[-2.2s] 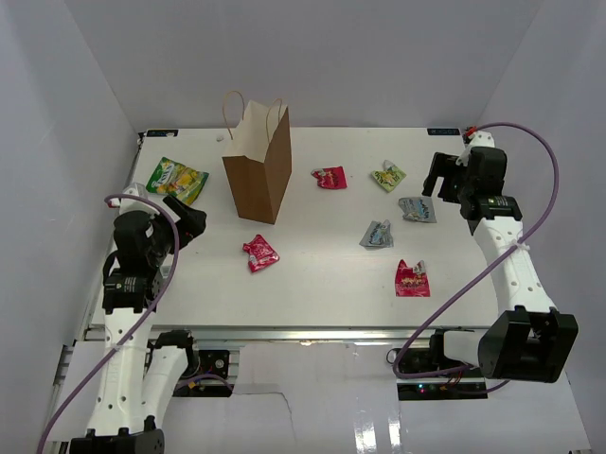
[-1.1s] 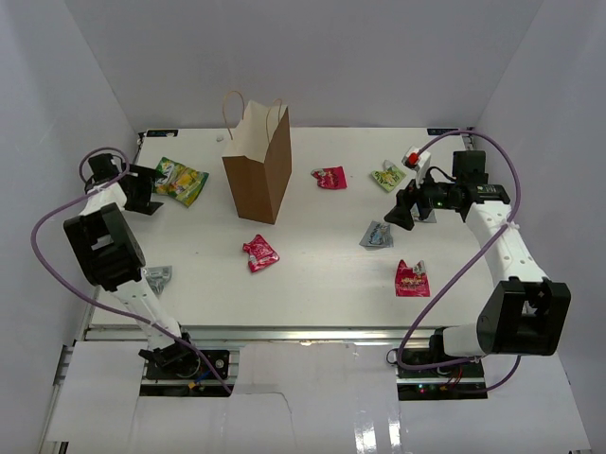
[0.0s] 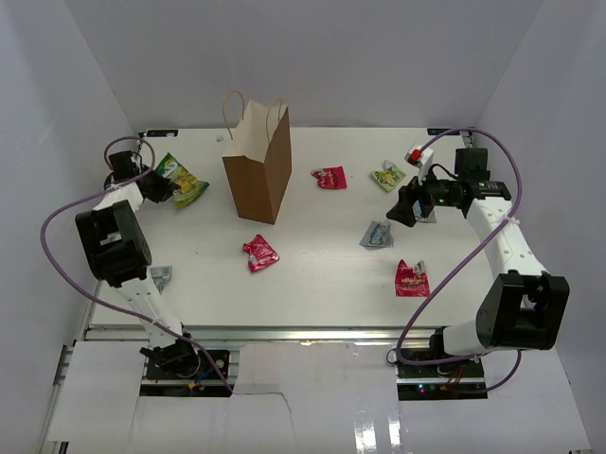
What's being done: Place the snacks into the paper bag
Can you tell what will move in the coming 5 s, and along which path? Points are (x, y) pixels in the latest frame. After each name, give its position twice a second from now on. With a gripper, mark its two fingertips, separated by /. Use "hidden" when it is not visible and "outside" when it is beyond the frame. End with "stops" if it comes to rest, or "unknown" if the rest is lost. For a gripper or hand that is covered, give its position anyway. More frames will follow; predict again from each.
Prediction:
large green and yellow snack bag: (179, 181) (190, 132) (215, 99) (243, 101) (259, 156) hidden hidden hidden hidden hidden hidden
silver snack packet: (377, 235) (377, 235) (377, 235) (377, 235) (377, 235) (377, 235) (376, 235) (376, 234) (372, 219) (316, 167) (238, 126)
robot's left gripper: (177, 187)/(178, 185) (167, 125)/(170, 123) (223, 110)/(226, 109) (238, 115)/(241, 113) (239, 117)/(256, 110) (220, 127)/(248, 121) (197, 224)/(221, 212) (198, 244)/(218, 228) (200, 247)/(220, 230) (203, 248)/(222, 231) (203, 251)/(220, 232)
robot's right gripper: (387, 214)/(401, 195) (388, 207)/(403, 187) (389, 206)/(405, 185) (390, 209)/(406, 188) (390, 209)/(406, 188) (394, 210)/(418, 201) (371, 229)/(395, 231) (373, 234)/(389, 235) (381, 225)/(382, 225) (306, 151)/(306, 149) (245, 123)/(245, 122)

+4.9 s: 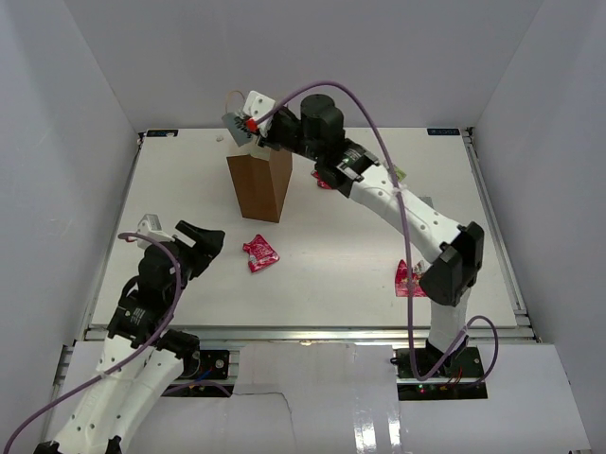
silver snack packet: hidden hidden hidden hidden (156, 278) (163, 269) (184, 226) (214, 164) (241, 132) hidden hidden
robot's left gripper: (204, 250)/(222, 231) (201, 256)/(216, 235) (195, 274)/(208, 245) (152, 282)/(166, 253) (144, 293)/(155, 264) (154, 281)/(157, 273) (174, 227)/(176, 224) (216, 148)/(219, 147) (238, 128)/(241, 126) (238, 131)/(255, 123) (210, 143)/(237, 138)
robot's right gripper: (246, 120)/(246, 118) (246, 129)/(254, 112) (249, 140)/(264, 102) (341, 233)/(350, 204) (353, 246)/(365, 222) (355, 238)/(367, 215) (361, 235)/(375, 213) (364, 234)/(378, 212) (367, 232)/(381, 210) (367, 232)/(382, 210) (379, 248)/(401, 236)

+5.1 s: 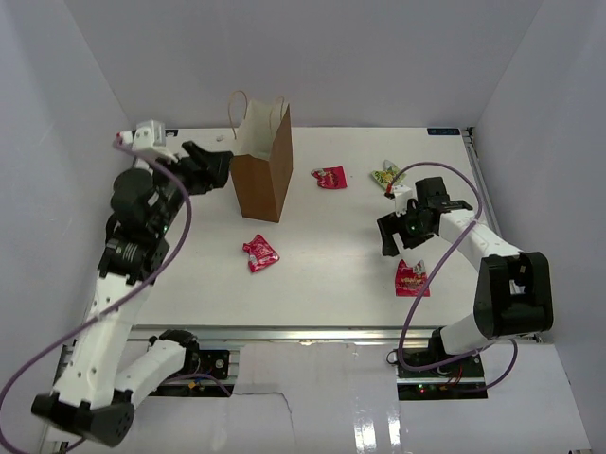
red snack packet: (412, 280) (412, 280) (410, 279) (363, 232) (287, 154) (251, 117) (238, 110) hidden hidden hidden hidden
red snack packet: (260, 253) (260, 253) (260, 253) (260, 253) (260, 253) (260, 253) (260, 253) (260, 253) (260, 253) (257, 243) (252, 203)
robot's left gripper: (204, 156)/(231, 151) (216, 248)/(236, 238) (221, 250)/(241, 239) (224, 250)/(243, 239) (231, 260)/(249, 249) (233, 264)/(250, 252) (234, 267)/(251, 254) (235, 273)/(253, 257) (241, 259)/(260, 246) (251, 254)/(253, 253) (241, 214)/(243, 213)
robot's right gripper: (384, 253)/(406, 242) (402, 269)/(425, 257) (406, 274)/(412, 271) (383, 240)/(384, 238) (277, 140)/(278, 138) (243, 115)/(245, 111) (241, 108)/(246, 101) (238, 128)/(254, 100) (322, 225)/(329, 191) (358, 239)/(371, 216) (359, 239)/(372, 217)

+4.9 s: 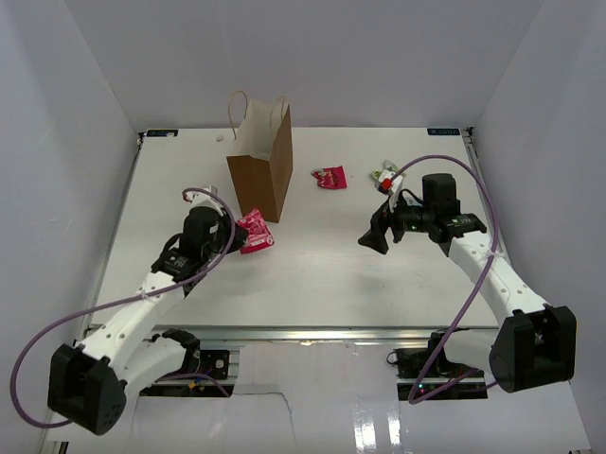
red snack packet: (254, 233) (249, 125) (255, 113) (256, 117) (248, 112) (239, 101) hidden hidden hidden hidden hidden
silver snack packet: (418, 209) (418, 209) (418, 209) (418, 209) (418, 209) (418, 209) hidden (418, 209) (417, 209) (410, 215) (365, 235)
robot's left gripper: (244, 232)/(246, 231) (236, 109)/(238, 108) (243, 113)/(246, 112) (243, 116)/(246, 115) (236, 111)/(238, 111) (224, 100)/(226, 99) (227, 118)/(252, 114) (210, 143)/(243, 138) (222, 235)/(245, 227) (252, 248)/(269, 238) (281, 251)/(296, 239)
robot's right gripper: (358, 240)/(372, 217) (362, 237)/(376, 216) (364, 235)/(380, 214) (366, 229)/(384, 210) (366, 229)/(385, 210) (366, 229)/(385, 210) (369, 227)/(389, 210) (391, 215)/(420, 210) (401, 210)/(420, 208) (403, 218)/(407, 217) (369, 244)/(369, 240)

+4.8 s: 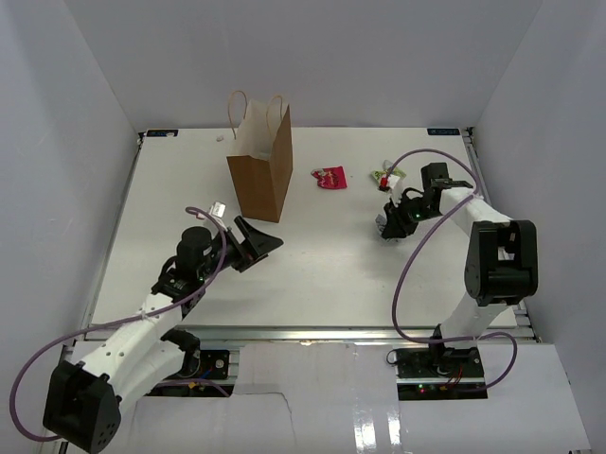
silver snack packet: (388, 227) (340, 243) (311, 249) (298, 223) (267, 155) (252, 128) hidden hidden hidden hidden hidden
small light green snack packet: (388, 176) (388, 176) (388, 176) (388, 176) (388, 176) hidden (388, 176) (388, 176) (389, 178) (377, 202) (354, 238)
robot's left gripper: (267, 253)/(282, 241) (297, 254)/(313, 241) (316, 255)/(320, 251) (306, 242)/(306, 242) (252, 139)/(252, 139) (247, 112)/(247, 112) (233, 112)/(268, 119) (221, 197)/(251, 196) (259, 228)/(278, 220) (296, 243)/(314, 235) (314, 251)/(333, 244)
robot's right gripper: (383, 235)/(385, 232) (341, 259)/(339, 254) (325, 262)/(322, 257) (325, 259)/(319, 232) (346, 205)/(355, 180) (356, 199)/(368, 178) (363, 181)/(383, 174) (378, 172)/(399, 166) (389, 173)/(392, 173) (383, 200)/(384, 199) (347, 239)/(347, 238)

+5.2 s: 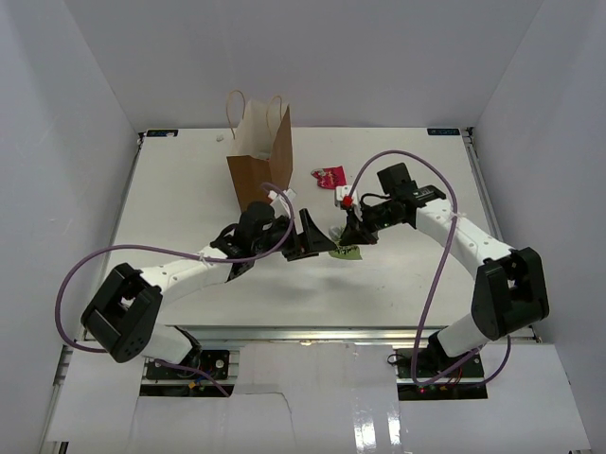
small light green snack packet: (345, 245) (337, 247) (315, 232) (247, 143) (248, 120) hidden hidden hidden hidden hidden hidden
red snack packet: (329, 178) (329, 178) (329, 178) (329, 178) (329, 178) (329, 178) (329, 178) (330, 180) (338, 202) (338, 247) (314, 270)
robot's left gripper: (319, 252)/(335, 246) (330, 255)/(332, 254) (315, 246)/(316, 246) (248, 153)/(248, 153) (246, 131)/(248, 131) (231, 128)/(263, 128) (204, 222)/(231, 217) (210, 247)/(230, 236) (240, 253)/(257, 241) (271, 267)/(285, 252) (299, 274)/(310, 266)
robot's right gripper: (339, 243)/(339, 242) (331, 244)/(331, 243) (329, 229)/(331, 209) (338, 196)/(344, 177) (340, 196)/(348, 179) (337, 187)/(353, 181) (320, 172)/(337, 169) (321, 178)/(328, 176) (328, 192)/(331, 191) (339, 254)/(338, 250) (321, 283)/(318, 278)

